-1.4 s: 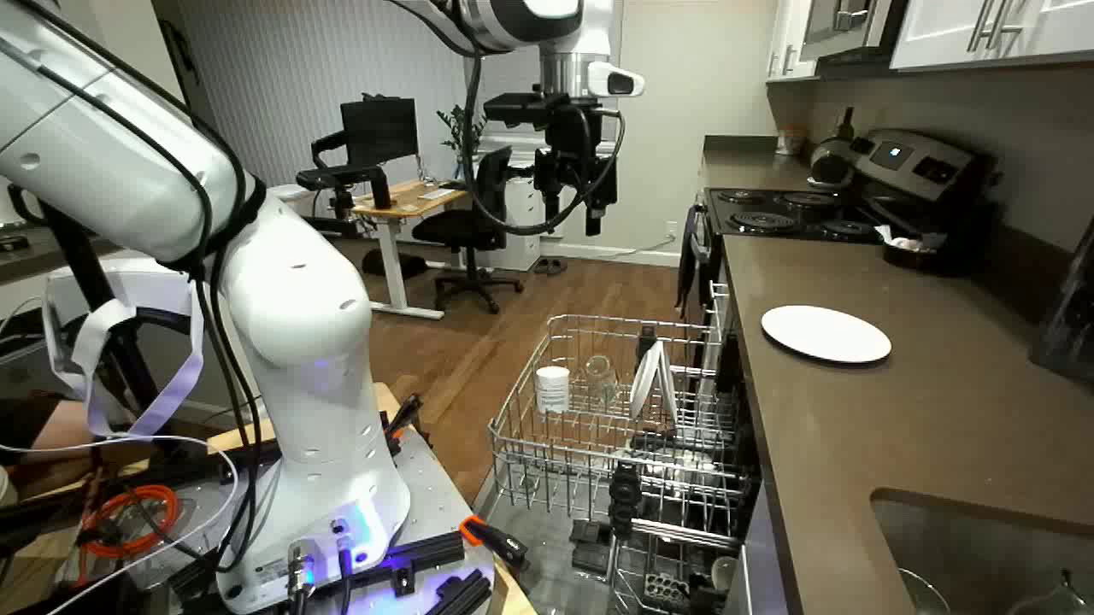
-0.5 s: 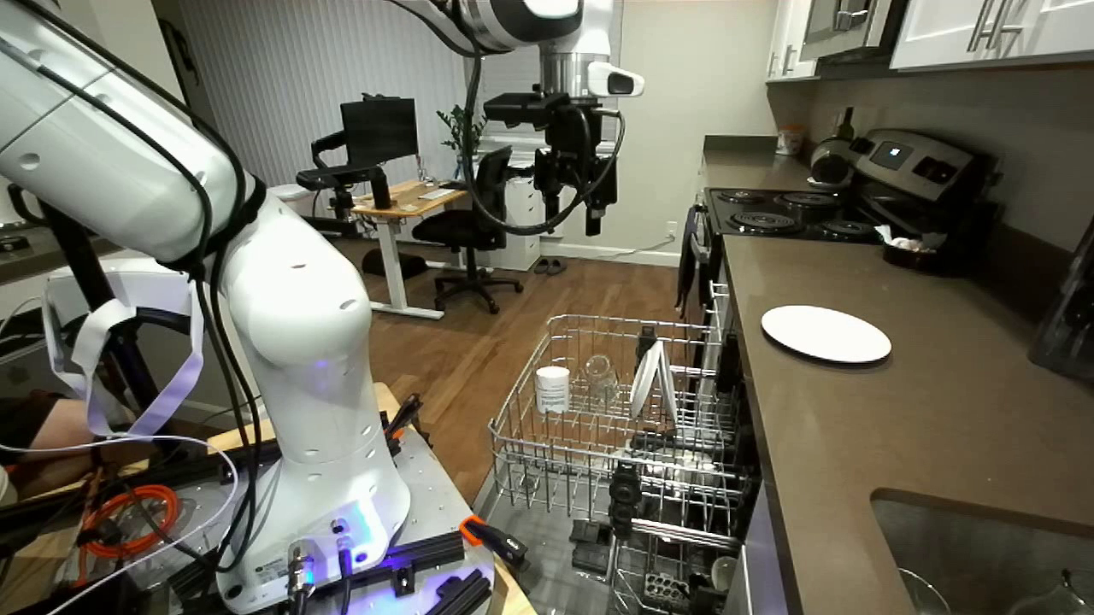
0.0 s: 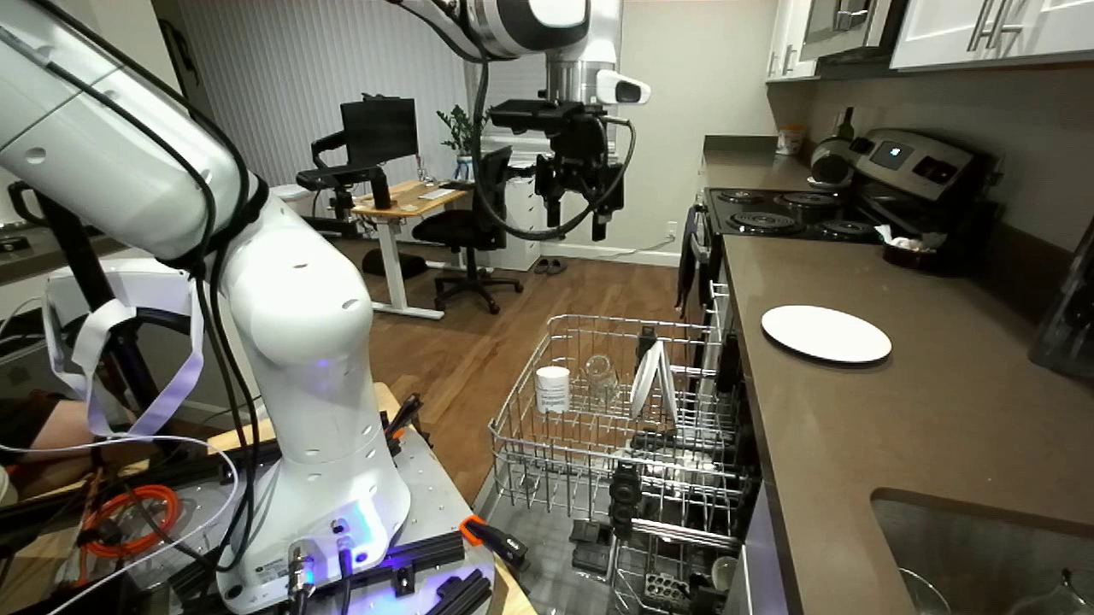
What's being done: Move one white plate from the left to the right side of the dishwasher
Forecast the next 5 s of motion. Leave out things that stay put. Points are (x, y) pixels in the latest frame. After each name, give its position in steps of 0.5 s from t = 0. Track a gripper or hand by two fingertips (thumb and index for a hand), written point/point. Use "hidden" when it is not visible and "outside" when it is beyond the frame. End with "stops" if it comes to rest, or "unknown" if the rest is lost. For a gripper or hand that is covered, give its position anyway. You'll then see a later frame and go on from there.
gripper: (597, 241)/(556, 229) (609, 272)/(563, 258) (640, 291)/(597, 278) (656, 304)/(616, 290) (652, 315)/(613, 300) (635, 351)/(598, 332) (638, 368)/(602, 352) (645, 379)/(607, 368) (655, 384)/(617, 375) (659, 375)/(622, 366) (657, 365)/(621, 354)

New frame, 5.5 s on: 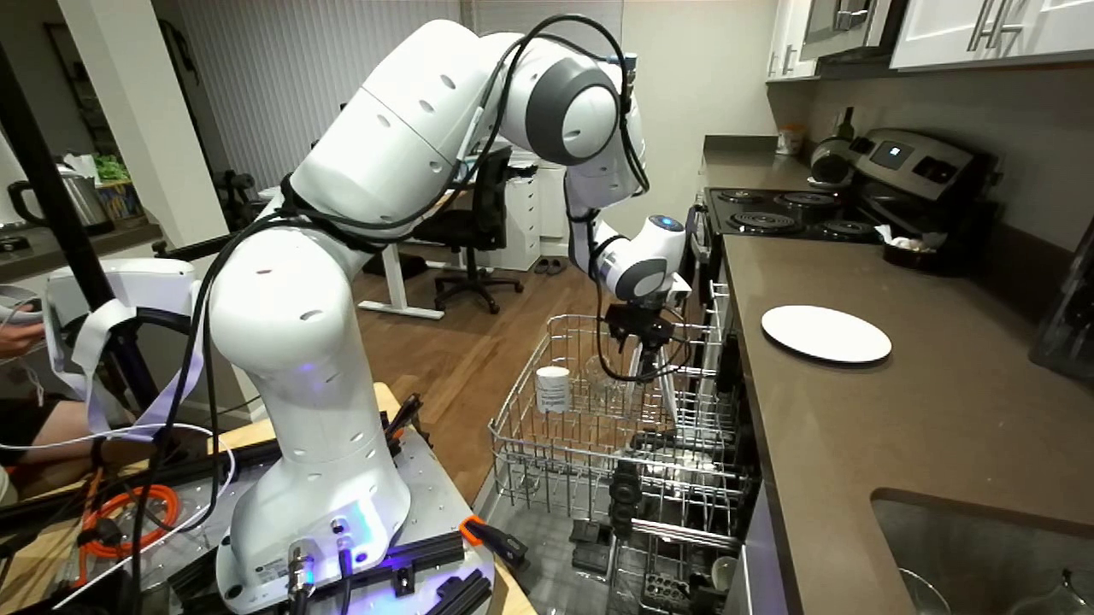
human hand: (22, 316)/(44, 330) (21, 303)/(44, 315) (20, 306)/(44, 318) (20, 307)/(44, 319) (20, 304)/(43, 314) (19, 302)/(42, 312) (19, 302)/(41, 311) (19, 296)/(43, 308) (19, 297)/(43, 309) stops
gripper: (640, 359)/(621, 352) (630, 349)/(627, 348) (635, 344)/(632, 343) (631, 348)/(620, 343) (637, 351)/(610, 339) (632, 353)/(600, 344) (624, 357)/(609, 354) (626, 357)/(623, 356) (628, 355)/(625, 354) (630, 353)/(617, 350) (639, 352)/(608, 345)

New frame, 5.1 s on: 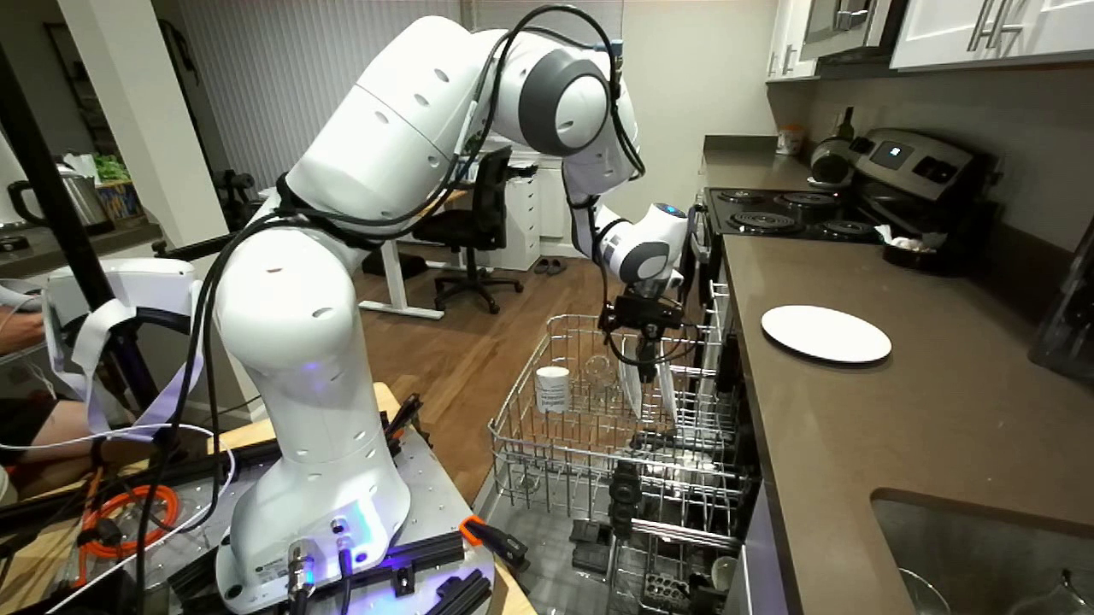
white plate: (631, 378) (631, 378) (631, 377) (631, 376) (631, 376) (627, 364) (616, 365) (604, 374) (591, 383) (591, 392) (591, 396)
human hand: (20, 306)/(44, 318) (22, 312)/(44, 326) (23, 294)/(45, 307) (23, 273)/(47, 287) (24, 253)/(48, 266) (7, 246)/(30, 263) (2, 248)/(19, 265) outside outside outside outside
gripper: (639, 352)/(607, 344) (636, 354)/(609, 347) (628, 360)/(618, 358) (627, 358)/(622, 357) (628, 352)/(623, 350) (626, 338)/(622, 337) (616, 336)/(612, 335) (605, 344)/(600, 341) (591, 349)/(586, 346) (590, 359)/(585, 357) (589, 364)/(584, 362)

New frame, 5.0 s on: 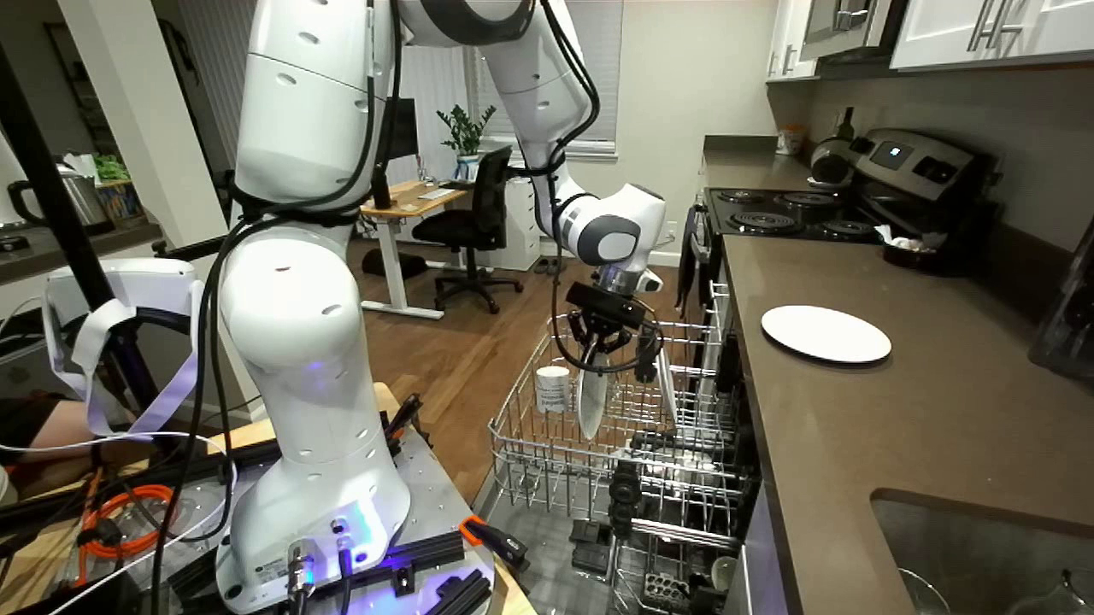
white plate: (591, 396) (593, 400) (592, 397) (590, 391) (584, 385) (574, 389) (570, 395) (572, 402) (574, 407) (574, 415) (574, 421)
gripper: (589, 364)/(584, 362) (588, 368)/(583, 366) (588, 367)/(583, 365) (586, 361)/(582, 359) (579, 353)/(575, 350) (571, 356)/(567, 354) (568, 367)/(564, 365) (570, 373)/(566, 370) (572, 377)/(568, 375) (576, 384)/(572, 382) (577, 390)/(572, 388)

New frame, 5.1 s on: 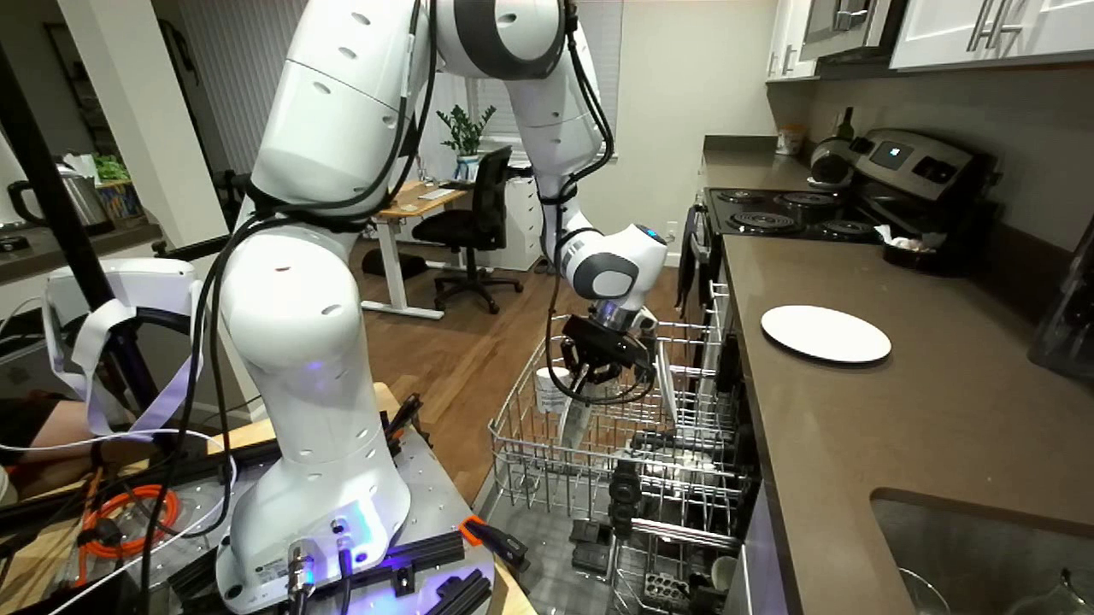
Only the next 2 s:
gripper: (577, 392)/(572, 390) (576, 402)/(571, 400) (576, 401)/(568, 396) (580, 396)/(554, 381) (586, 389)/(552, 368)

